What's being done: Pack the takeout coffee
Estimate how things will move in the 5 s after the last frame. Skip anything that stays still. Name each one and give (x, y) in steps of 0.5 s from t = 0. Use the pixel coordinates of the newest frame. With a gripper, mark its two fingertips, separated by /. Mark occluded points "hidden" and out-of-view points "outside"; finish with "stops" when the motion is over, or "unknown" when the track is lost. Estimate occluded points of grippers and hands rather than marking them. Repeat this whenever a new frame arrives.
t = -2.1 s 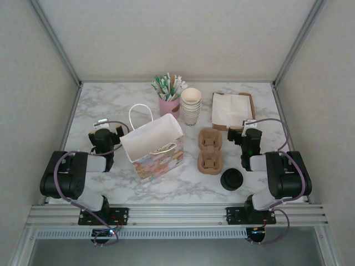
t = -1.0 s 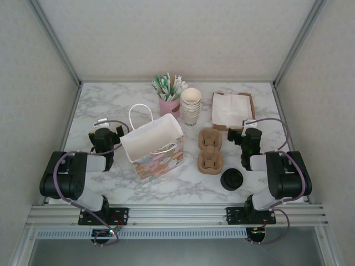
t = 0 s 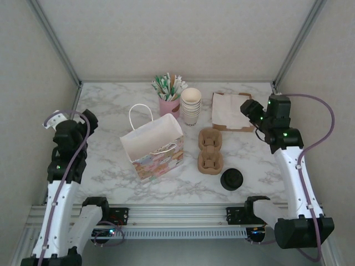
black paper cup: (191, 101) (191, 101) (191, 101) (191, 101) (191, 101) (190, 100) (191, 91) (215, 89) (215, 133) (201, 168) (183, 171)
robot's left gripper: (62, 130)/(80, 113) (92, 119)/(108, 111) (98, 120)/(115, 114) (99, 120)/(116, 115) (100, 120)/(117, 115) (100, 121)/(118, 115) (100, 121)/(118, 115) (91, 123)/(110, 115) (79, 128)/(96, 116) (91, 130)/(105, 119) (93, 130)/(108, 119)
robot's right gripper: (245, 106)/(254, 115) (213, 98)/(218, 101) (202, 96)/(207, 99) (198, 96)/(203, 99) (199, 96)/(202, 98) (201, 96)/(201, 96) (203, 88)/(203, 88) (230, 91)/(230, 91) (231, 140)/(231, 140) (214, 164)/(214, 164) (192, 165)/(193, 165)

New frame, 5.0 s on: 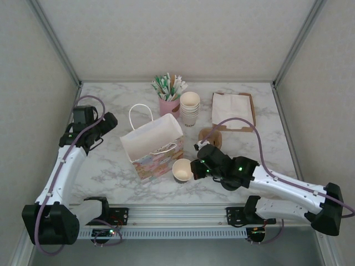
patterned paper bag: (154, 149) (154, 147) (153, 144) (152, 142) stops
black paper cup: (183, 171) (181, 164) (179, 161) (178, 158) (177, 157) (180, 157) (183, 160) stops
robot's left gripper: (93, 130)/(108, 119) (95, 130)/(110, 118) (103, 126)/(117, 115) (105, 131)/(119, 120) stops
robot's right gripper: (192, 165)/(193, 165) (191, 159)/(191, 159) (191, 151)/(191, 151) (188, 154)/(188, 154) (187, 153)/(187, 153) (191, 153)/(191, 153) (193, 156)/(193, 156) (191, 158)/(194, 158) (195, 156)/(205, 156) (225, 160)/(246, 166) (231, 171)/(248, 187)

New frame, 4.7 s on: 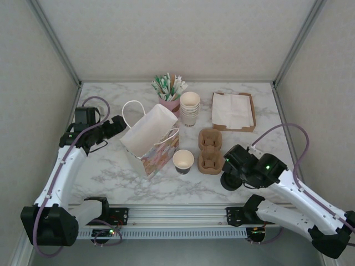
robot's right gripper: (230, 166)/(250, 176) (231, 172)/(245, 189) (229, 169)/(241, 187) (230, 170)/(240, 186) (230, 170)/(241, 186) (230, 168)/(240, 185) (230, 169)/(240, 185) (230, 169)/(240, 184) (231, 167)/(242, 181) (229, 169)/(241, 183) (229, 170)/(240, 184)

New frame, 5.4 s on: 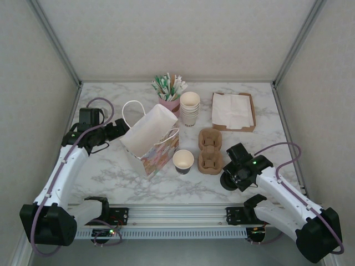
black plastic lid: (231, 178) (232, 178) (232, 178) (231, 179) (232, 174) (234, 164) (206, 155) (186, 156) (183, 156) stops
robot's right gripper: (229, 172)/(239, 184) (230, 170)/(240, 182) (230, 171)/(240, 183) (229, 173)/(239, 185) (229, 173)/(239, 185) (229, 161)/(242, 170) (195, 152)/(210, 151) (179, 157)/(194, 154) (176, 159)/(191, 155) stops

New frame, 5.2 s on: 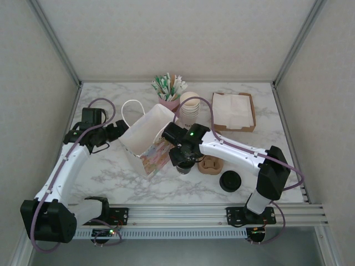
black paper cup: (184, 162) (184, 162) (184, 162) (184, 163) (184, 163) (184, 164) (183, 165) (183, 165) (183, 165) (183, 165) (191, 170)
black plastic lid: (184, 158) (184, 158) (184, 158) (184, 159) (184, 160) (184, 161) (183, 162) (183, 162) (183, 162) (183, 162) (191, 167)
robot's right gripper: (177, 160)/(193, 155) (177, 160)/(192, 156) (177, 160)/(193, 156) (177, 160)/(192, 157) (176, 161)/(192, 158) (176, 161)/(192, 158) (175, 162)/(192, 160) (176, 163)/(192, 160) (177, 164)/(192, 160) (177, 163)/(192, 160) (184, 166)/(201, 165)

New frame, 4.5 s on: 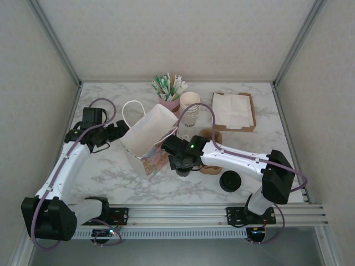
patterned paper bag: (151, 141) (151, 141) (151, 141) (151, 141) (151, 141) (151, 141) (151, 141) (152, 140) (154, 135) (157, 131) (157, 130)
black paper cup: (183, 165) (191, 170) (190, 170) (189, 171) (188, 171) (188, 171) (187, 171) (187, 170) stops
black plastic lid: (183, 162) (191, 167) (190, 167) (189, 168) (188, 168) (188, 168) (188, 167) stops
robot's left gripper: (105, 137)/(122, 128) (105, 137)/(122, 128) (105, 137)/(122, 128) (105, 137)/(122, 128) (105, 137)/(122, 128) (101, 136)/(119, 127) (97, 147)/(106, 140) (119, 169)/(125, 164) (126, 156)/(133, 150) (121, 149)/(126, 143) (140, 171)/(148, 168)
robot's right gripper: (177, 163)/(192, 160) (184, 166)/(201, 165) (183, 165)/(203, 164) (185, 166)/(200, 166) (182, 167)/(199, 166) (181, 167)/(198, 167) (183, 164)/(201, 167) (180, 163)/(197, 166) (179, 161)/(196, 166) stops

